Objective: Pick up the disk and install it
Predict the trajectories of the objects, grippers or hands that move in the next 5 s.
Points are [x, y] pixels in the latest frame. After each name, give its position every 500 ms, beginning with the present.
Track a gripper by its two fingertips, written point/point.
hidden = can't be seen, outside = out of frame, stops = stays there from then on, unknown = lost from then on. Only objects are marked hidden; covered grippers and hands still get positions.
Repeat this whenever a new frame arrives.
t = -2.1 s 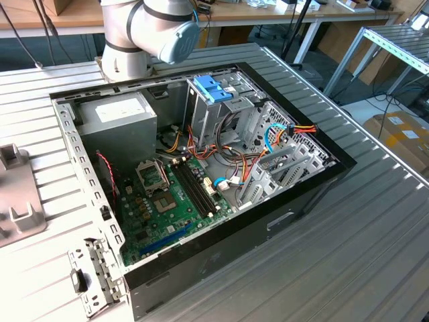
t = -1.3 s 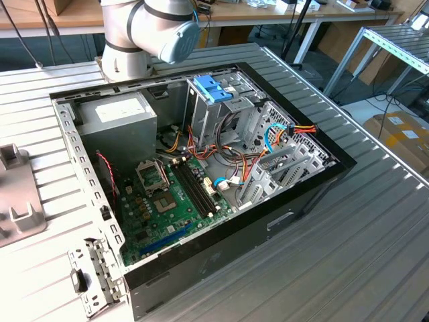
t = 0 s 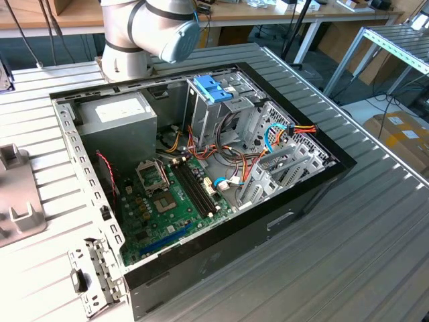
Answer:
hard disk in blue caddy: [0, 48] [0, 47] [0, 46] [0, 45] [0, 44] [0, 43] [1, 43] [3, 42] [8, 42] [12, 43] [16, 43]

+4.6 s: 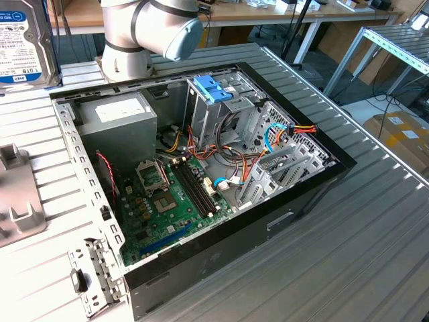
hard disk in blue caddy: [13, 43] [16, 43] [20, 43] [24, 43] [29, 43] [33, 44] [37, 44] [41, 44] [46, 44] [50, 44] [55, 44]
gripper: outside outside outside outside outside outside/[0, 33] [1, 21]/[6, 33] [6, 22]/[10, 33] [12, 22]/[17, 34] [18, 22]/[23, 34] [22, 22]/[27, 34]

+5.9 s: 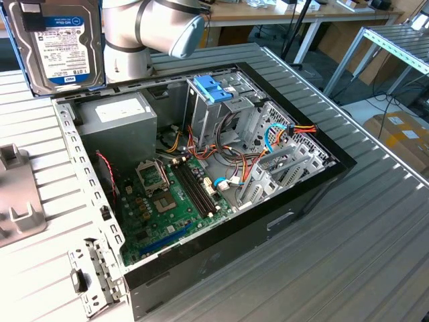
hard disk in blue caddy: [62, 44] [67, 44] [72, 44] [76, 44] [81, 44] [86, 44] [90, 44] [95, 44] [99, 44] [102, 44] [105, 44]
gripper: [33, 23]/[38, 34] [38, 23]/[44, 34] [44, 23]/[49, 34] [49, 23]/[55, 34] [54, 23]/[60, 34] [61, 23]/[66, 34] [67, 23]/[73, 34] [72, 23]/[78, 34] [76, 23]/[83, 34] [80, 23]/[86, 34] [84, 23]/[90, 34]

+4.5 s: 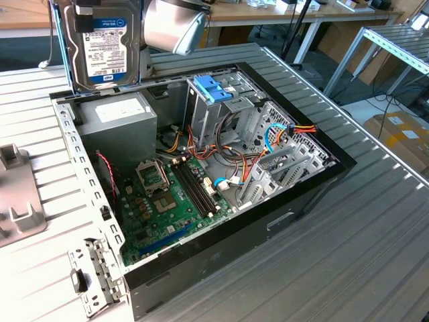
hard disk in blue caddy: [102, 44] [105, 44] [109, 44] [112, 44] [116, 44] [120, 44] [124, 43] [128, 43] [132, 43] [136, 42] [141, 42]
gripper: [80, 23]/[86, 34] [84, 23]/[90, 34] [88, 23]/[94, 34] [91, 23]/[97, 34] [95, 23]/[101, 34] [99, 23]/[106, 34] [103, 23]/[110, 34] [107, 23]/[115, 34] [112, 23]/[119, 34] [116, 23]/[123, 33] [121, 22]/[128, 33]

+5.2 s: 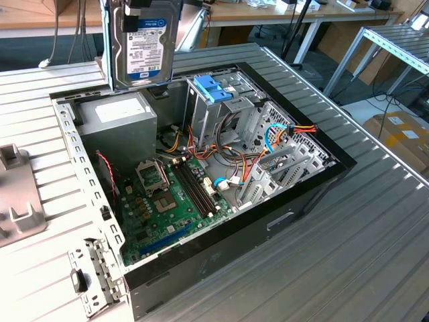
hard disk in blue caddy: [143, 42] [146, 41] [150, 40] [153, 40] [157, 40] [162, 40] [167, 40] [174, 41] stops
gripper: [123, 22]/[131, 33] [127, 22]/[134, 32] [131, 22]/[139, 32] [134, 22]/[142, 32] [138, 22]/[145, 32] [142, 21]/[150, 31] [146, 21]/[154, 31] [157, 23]/[165, 33] [158, 22]/[166, 33] stops

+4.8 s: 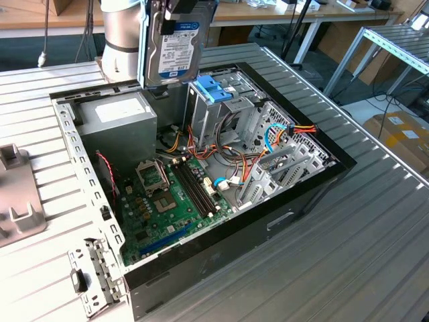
hard disk in blue caddy: [176, 41] [178, 42] [180, 43] [181, 44] [183, 46] [186, 47] [188, 48] [189, 49] [192, 51] [195, 53] [197, 55]
gripper: [159, 24]/[167, 35] [160, 25]/[169, 36] [162, 26]/[171, 37] [164, 28]/[172, 39] [166, 29]/[175, 40] [168, 30]/[176, 41] [170, 31]/[179, 43] [172, 32]/[180, 44] [175, 34]/[183, 45] [178, 37]/[187, 49] [181, 40]/[190, 52]

